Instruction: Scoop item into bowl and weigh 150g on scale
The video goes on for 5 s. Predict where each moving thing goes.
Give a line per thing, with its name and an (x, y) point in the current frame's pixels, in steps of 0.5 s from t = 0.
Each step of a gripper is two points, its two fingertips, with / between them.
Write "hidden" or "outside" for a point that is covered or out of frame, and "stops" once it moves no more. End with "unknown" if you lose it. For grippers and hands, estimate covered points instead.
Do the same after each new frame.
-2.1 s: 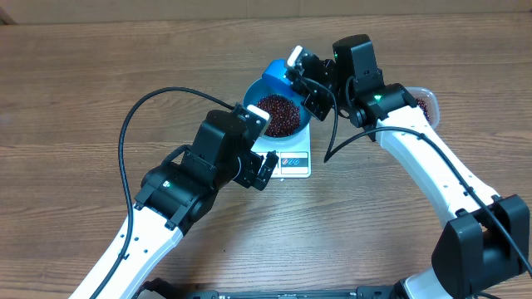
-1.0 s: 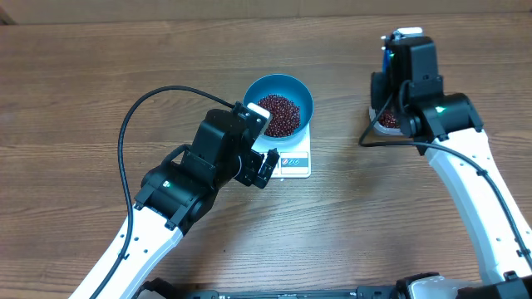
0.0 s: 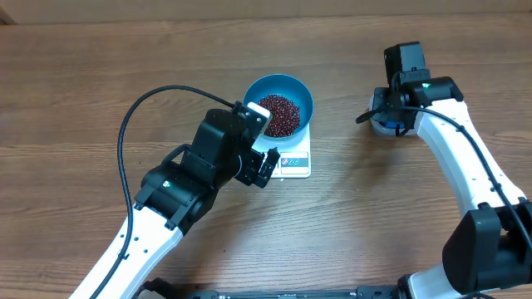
blue measuring scoop: (394, 113) (393, 111) (393, 110) (393, 110) (393, 110) (394, 110) (403, 109) (408, 106) (411, 95) (394, 84) (343, 78)
robot's right gripper: (394, 109)/(394, 109) (394, 116)/(394, 116) (394, 105)/(394, 105) (401, 107)/(401, 107) (398, 116)/(398, 116) (384, 117)/(384, 117) (408, 115)/(408, 115) (417, 110)/(417, 110) (421, 109)/(421, 109) (415, 96)/(415, 96) (350, 83)/(350, 83)

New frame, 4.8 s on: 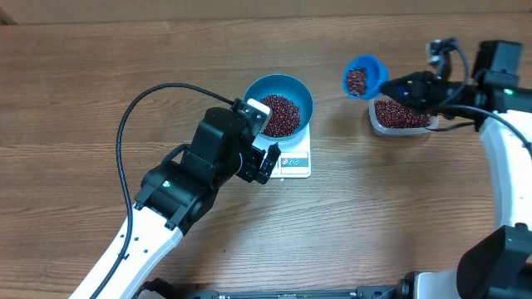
blue measuring scoop: (367, 77) (307, 78) (298, 81) (296, 86) (295, 89) (297, 87) (298, 86) (297, 86) (290, 89) (278, 95) (294, 76)
robot's right gripper: (381, 87)/(381, 87) (322, 88)/(322, 88) (307, 91)/(307, 91) (298, 100)/(298, 100) (298, 101)/(298, 101) (303, 98)/(303, 98) (303, 98)/(303, 98) (303, 98)/(303, 98) (302, 98)/(302, 98) (287, 101)/(287, 101) (308, 83)/(308, 83)

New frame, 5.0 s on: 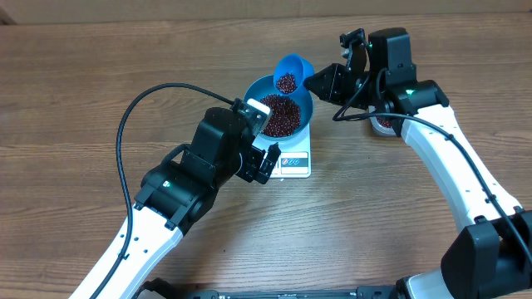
blue measuring scoop: (295, 75) (289, 93) (290, 94) (289, 95) (283, 100) (282, 100) (282, 97) (282, 98) (283, 101) (276, 108) (281, 101)
robot's right gripper: (308, 84)/(308, 84) (300, 101)/(300, 101) (299, 104)/(299, 104) (300, 103)/(300, 103) (291, 112)/(291, 112) (291, 112)/(291, 112) (290, 111)/(290, 111) (289, 108)/(289, 108) (293, 110)/(293, 110) (283, 121)/(283, 121) (293, 107)/(293, 107)

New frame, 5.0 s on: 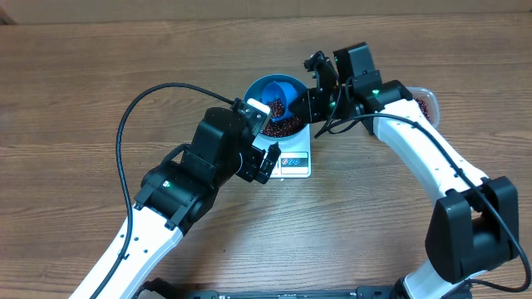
blue measuring scoop: (281, 100) (280, 100) (283, 99) (287, 93) (289, 90) stops
robot's right gripper: (293, 107)/(293, 107) (292, 107)/(292, 107) (298, 105)/(298, 105) (297, 99)/(297, 99) (298, 97)/(298, 97) (299, 99)/(299, 99) stops

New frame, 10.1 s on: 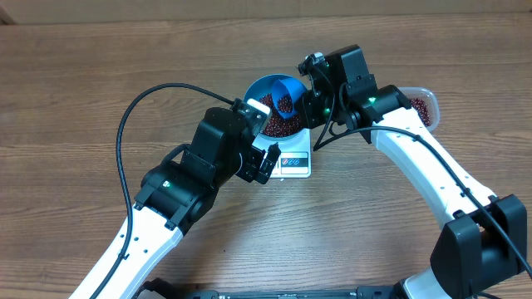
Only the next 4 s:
blue measuring scoop: (290, 97) (291, 94) (292, 91) (295, 91) (298, 90) (295, 93) (291, 95) (284, 99) (306, 74)
robot's right gripper: (299, 105)/(299, 105) (299, 104)/(299, 104) (299, 100)/(299, 100) (302, 100)/(302, 100) (304, 99)/(304, 99) (302, 102)/(302, 102) (297, 104)/(297, 104) (293, 106)/(293, 106) (311, 87)/(311, 87)

